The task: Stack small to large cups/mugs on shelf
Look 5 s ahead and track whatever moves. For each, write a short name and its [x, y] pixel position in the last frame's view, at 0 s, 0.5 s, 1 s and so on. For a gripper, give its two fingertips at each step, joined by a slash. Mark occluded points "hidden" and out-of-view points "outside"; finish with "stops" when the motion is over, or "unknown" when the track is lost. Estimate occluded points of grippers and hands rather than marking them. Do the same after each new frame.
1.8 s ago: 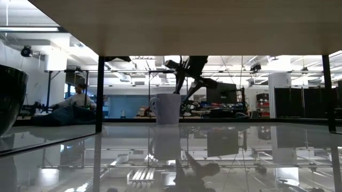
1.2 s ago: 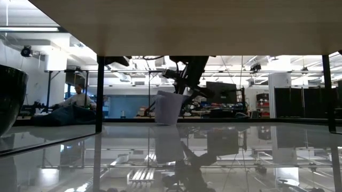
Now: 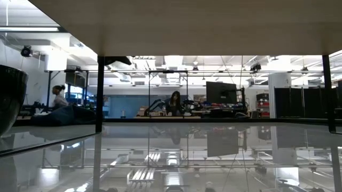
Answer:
left gripper: [130, 65]/[131, 63] [127, 73]/[131, 67] stops

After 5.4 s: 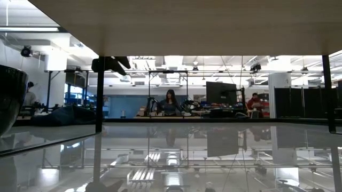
left gripper: [126, 75]/[131, 68] [126, 75]/[130, 68] [126, 75]/[130, 68] [126, 75]/[130, 68] [121, 70]/[125, 62] [110, 58]/[112, 51] [39, 51]/[48, 47] [35, 28]/[45, 27] [21, 42]/[23, 39] [6, 56]/[0, 52] [2, 75]/[0, 73]

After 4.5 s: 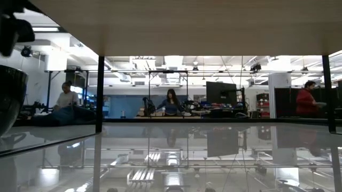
large black mug: [3, 100] [3, 100] [3, 100] [3, 100] [5, 100] [29, 95] [92, 85] [152, 89] [179, 99] [194, 106] [199, 109]
left gripper: [6, 56]/[0, 52] [2, 75]/[0, 73] [2, 86]/[0, 84] [2, 92]/[0, 91] [1, 92]/[0, 92] [22, 86]/[22, 85] [83, 79]/[85, 78] [143, 85]/[145, 84] [171, 93]/[173, 92] [186, 99]/[189, 98] [191, 101]/[195, 99]

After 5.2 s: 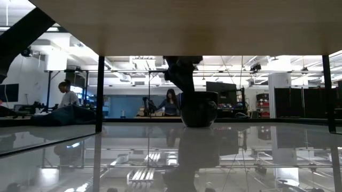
large black mug: [198, 109] [198, 109] [198, 109] [197, 109] [198, 108] [210, 90] [226, 62] hidden hidden hidden hidden
right gripper: outside outside outside outside [205, 103]/[213, 106] [219, 85]/[223, 87] [235, 55]/[239, 58] outside outside outside outside

